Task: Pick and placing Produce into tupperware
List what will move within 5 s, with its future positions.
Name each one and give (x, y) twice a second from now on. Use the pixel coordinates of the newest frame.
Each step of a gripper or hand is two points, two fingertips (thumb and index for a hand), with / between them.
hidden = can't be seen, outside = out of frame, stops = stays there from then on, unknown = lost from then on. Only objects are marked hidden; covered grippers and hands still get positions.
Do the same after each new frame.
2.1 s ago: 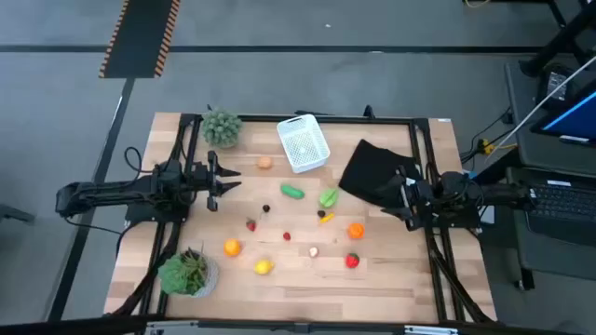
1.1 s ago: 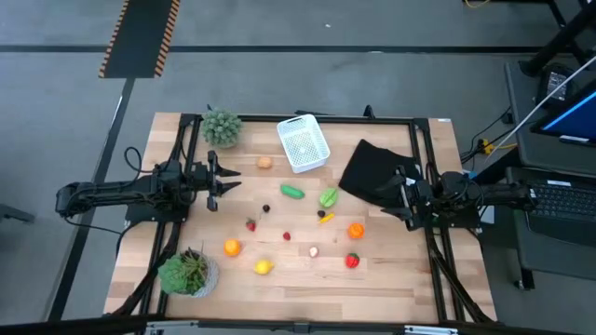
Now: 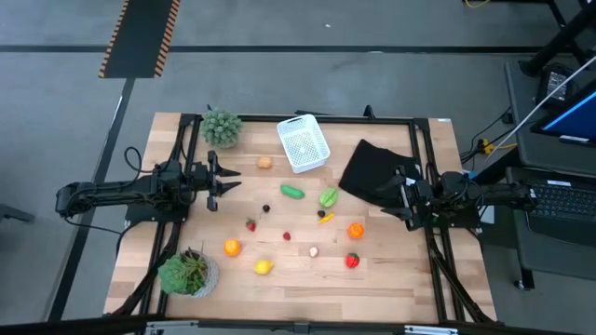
robot's left gripper: (242, 175)/(242, 183) (242, 175)/(242, 183) (242, 175)/(242, 183) (242, 175)/(242, 183) (242, 175)/(242, 183) (243, 180)/(243, 188) (255, 176)/(255, 184) (264, 178)/(263, 186) (263, 187)/(262, 194) stops
robot's right gripper: (380, 210)/(376, 190) (380, 210)/(376, 190) (380, 210)/(376, 190) (380, 210)/(376, 190) (380, 210)/(375, 191) (376, 208)/(373, 189) (370, 200)/(369, 181) (363, 203)/(362, 185) (357, 210)/(355, 192) (357, 210)/(354, 193) (355, 214)/(353, 197)

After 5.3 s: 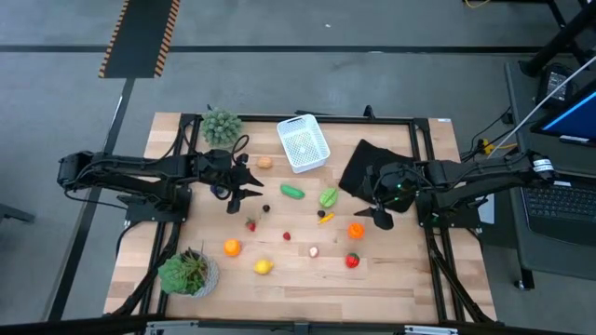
orange toy fruit: (356, 231) (356, 231) (356, 231) hidden hidden hidden hidden hidden hidden hidden (340, 201)
robot's right gripper: (355, 215)/(352, 197) (350, 222)/(348, 204) (352, 231)/(350, 212) (353, 236)/(354, 218) (356, 240)/(358, 223) (356, 241)/(358, 224) (354, 242)/(356, 225) (354, 240)/(356, 227) (352, 238)/(354, 225) (344, 232)/(347, 218) (339, 203)/(342, 189)

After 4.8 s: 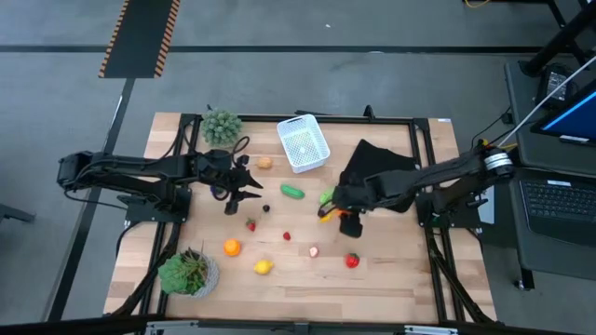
orange toy fruit: (342, 208) (337, 191) (336, 184) (334, 177) (332, 170) (324, 156) (311, 141) (307, 137) (309, 136) (308, 137) (304, 141)
human hand: outside outside outside outside outside outside outside (341, 333)/(338, 325) (340, 333)/(338, 323) (337, 331)/(334, 320) (332, 329)/(327, 316)
robot's left gripper: (263, 189)/(261, 196) (255, 179)/(254, 187) (249, 175)/(248, 183) (250, 174)/(249, 182) (253, 165)/(253, 173) stops
robot's right gripper: (340, 215)/(343, 201) (334, 199)/(336, 184) (333, 195)/(335, 181) (333, 193)/(332, 179) (327, 177)/(329, 164) (322, 164)/(326, 150) (304, 145)/(307, 133) (305, 146)/(305, 133) (312, 144)/(310, 131) (308, 143)/(306, 131) (304, 150)/(301, 138)

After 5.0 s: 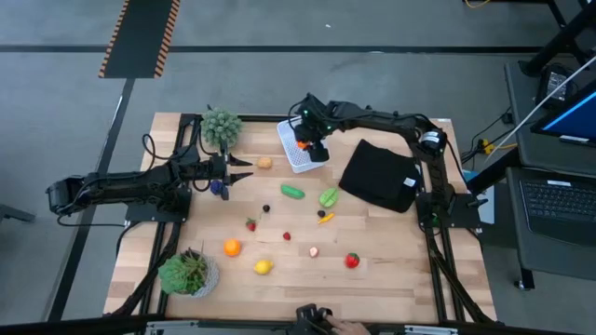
orange toy fruit: (304, 141) (303, 142) (303, 142) (294, 145) stops
robot's left gripper: (253, 165)/(253, 173) (253, 165)/(253, 173) (253, 165)/(253, 173) (253, 165)/(253, 173) (253, 166)/(253, 174) (253, 168)/(253, 175) (253, 168)/(253, 175) (254, 164)/(254, 172) (244, 173)/(243, 181) (231, 182)/(229, 189) (231, 182)/(229, 189)
robot's right gripper: (304, 150)/(301, 138) (303, 152)/(301, 139) (303, 152)/(301, 138) (303, 148)/(301, 134) (304, 143)/(303, 129) (302, 146)/(300, 133) (304, 153)/(304, 138) (336, 163)/(337, 147) stops

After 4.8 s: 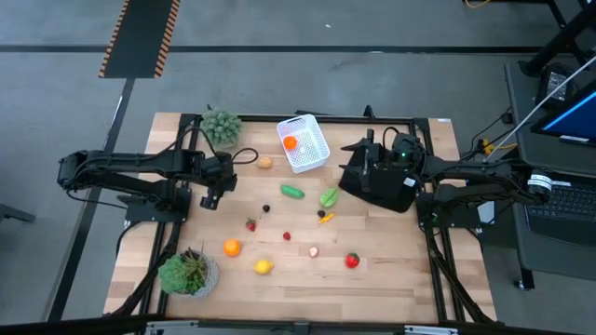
robot's left gripper: (231, 182)/(229, 189) (228, 183)/(226, 190) (229, 179)/(224, 194) (225, 177)/(219, 196) stops

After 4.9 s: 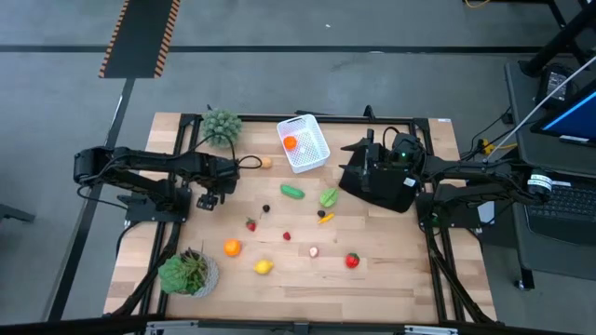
purple toy grapes: hidden hidden hidden hidden (263, 184) (277, 177) (277, 175) (279, 173) (294, 152) (304, 140) (304, 133)
robot's left gripper: (222, 180)/(216, 198) (221, 180)/(216, 195) (221, 182)/(217, 193) (228, 182)/(225, 193) (261, 183)/(260, 194) (282, 170)/(282, 183) (281, 169)/(282, 182) (281, 167)/(281, 180) (298, 145)/(300, 157) (306, 133)/(309, 144) (305, 126)/(307, 138)
robot's right gripper: (339, 165)/(340, 149) (339, 165)/(340, 149) (339, 165)/(340, 149) (339, 165)/(340, 149) (339, 165)/(340, 149) (339, 172)/(339, 156) (341, 185)/(338, 169) (342, 182)/(340, 165) stops

